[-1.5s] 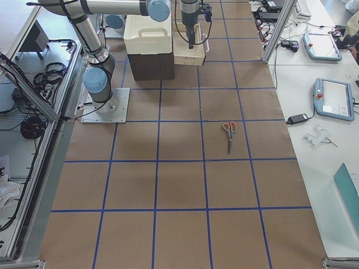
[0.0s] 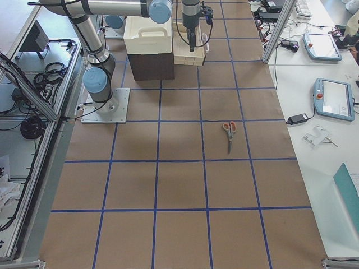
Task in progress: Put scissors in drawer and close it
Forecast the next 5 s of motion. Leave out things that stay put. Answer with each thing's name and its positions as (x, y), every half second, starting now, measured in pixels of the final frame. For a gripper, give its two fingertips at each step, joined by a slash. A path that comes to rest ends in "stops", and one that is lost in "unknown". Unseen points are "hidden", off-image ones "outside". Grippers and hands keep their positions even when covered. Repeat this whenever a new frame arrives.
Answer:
left gripper: (192, 52)/(192, 47) (203, 80)/(209, 80) (215, 108)/(226, 112) (221, 124)/(235, 128) (223, 129)/(237, 131) (224, 133)/(239, 133) (224, 134)/(238, 134) (224, 136)/(237, 136) (224, 137)/(237, 137) (227, 137)/(234, 137) (228, 133)/(232, 133)

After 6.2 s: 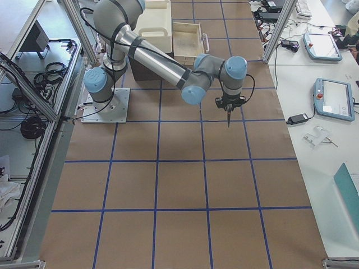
orange-handled scissors: (229, 108) (216, 83) (202, 58) (192, 39) (191, 38) (190, 37) (189, 38) (188, 42) stops
left gripper: (227, 110)/(231, 110) (213, 85)/(218, 85) (200, 60)/(205, 59) (190, 41)/(194, 40) (189, 39)/(193, 39) (188, 39)/(192, 39) (186, 39)/(192, 39) (184, 38)/(193, 38) (182, 37)/(195, 37) (182, 35)/(198, 35) (188, 31)/(203, 35)

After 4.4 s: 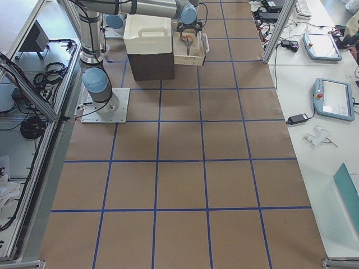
left gripper: (181, 35)/(197, 35) (187, 32)/(202, 35) (193, 29)/(207, 35) (196, 28)/(206, 36) (196, 30)/(201, 37) (196, 32)/(197, 38) (196, 33)/(197, 39) (195, 34)/(196, 39) stops
right gripper: outside outside outside outside outside (213, 19)/(213, 15) (213, 33)/(213, 29) (213, 42)/(213, 37) (211, 44)/(211, 40) stops

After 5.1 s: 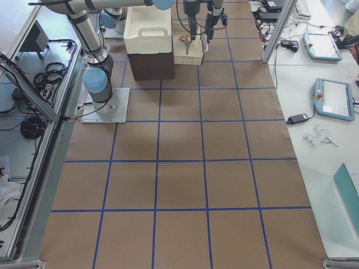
orange-handled scissors: (186, 43) (185, 43) (185, 43) (184, 43) (184, 43) (183, 43) (183, 43) (181, 43) (179, 43) (178, 43) (176, 43)
wooden drawer with white handle: (187, 44) (187, 44) (186, 43) (185, 43) (185, 43) (184, 43) (183, 43) (182, 43) (180, 43) (178, 43) (176, 43)
right gripper: (208, 44)/(208, 39) (208, 43)/(208, 38) (208, 41)/(208, 37) (209, 40)/(209, 36) (207, 41)/(207, 37) (206, 43)/(206, 38) (204, 44)/(204, 39) (202, 43)/(202, 38) (201, 41)/(201, 38) (200, 41)/(200, 37) (198, 41)/(198, 37)

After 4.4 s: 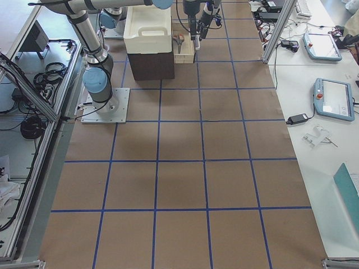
orange-handled scissors: (179, 43) (177, 43) (175, 43) (173, 43) (171, 43) hidden hidden hidden hidden hidden hidden
wooden drawer with white handle: (179, 43) (177, 43) (175, 43) (173, 43) (171, 43) (168, 43) (166, 43) (163, 43) (161, 43) stops
right gripper: (200, 41)/(200, 37) (198, 41)/(198, 37) (196, 41)/(196, 37) (194, 41)/(194, 37) (191, 41)/(191, 37) (189, 41)/(189, 37) (186, 41)/(186, 37) stops

